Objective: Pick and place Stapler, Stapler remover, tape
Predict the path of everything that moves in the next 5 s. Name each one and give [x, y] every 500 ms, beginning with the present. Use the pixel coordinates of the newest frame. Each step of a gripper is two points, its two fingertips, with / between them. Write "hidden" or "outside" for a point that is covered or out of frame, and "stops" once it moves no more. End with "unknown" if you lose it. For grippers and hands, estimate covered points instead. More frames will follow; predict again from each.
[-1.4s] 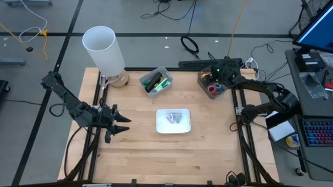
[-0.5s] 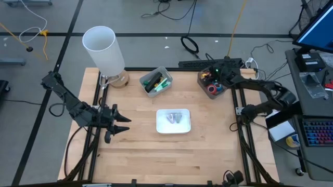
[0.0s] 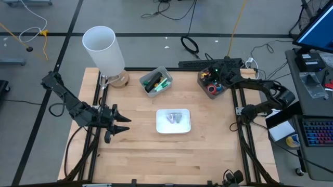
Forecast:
robot's left gripper: [131, 121]/[130, 128] [131, 121]/[130, 128] [132, 121]/[130, 128] [131, 123]/[130, 130] [132, 120]/[131, 127] [147, 113]/[146, 119] [134, 107]/[133, 113] [131, 109]/[130, 115] [128, 102]/[128, 109] [130, 102]/[130, 109] [132, 101]/[132, 107]
robot's right gripper: [204, 76]/[209, 73] [208, 74]/[214, 72] [208, 71]/[213, 69] [215, 77]/[216, 77] [223, 84]/[223, 84] [215, 86]/[215, 86] [213, 92]/[213, 92] [215, 94]/[215, 94] [220, 92]/[220, 92] [214, 93]/[214, 93] [212, 98]/[212, 98]

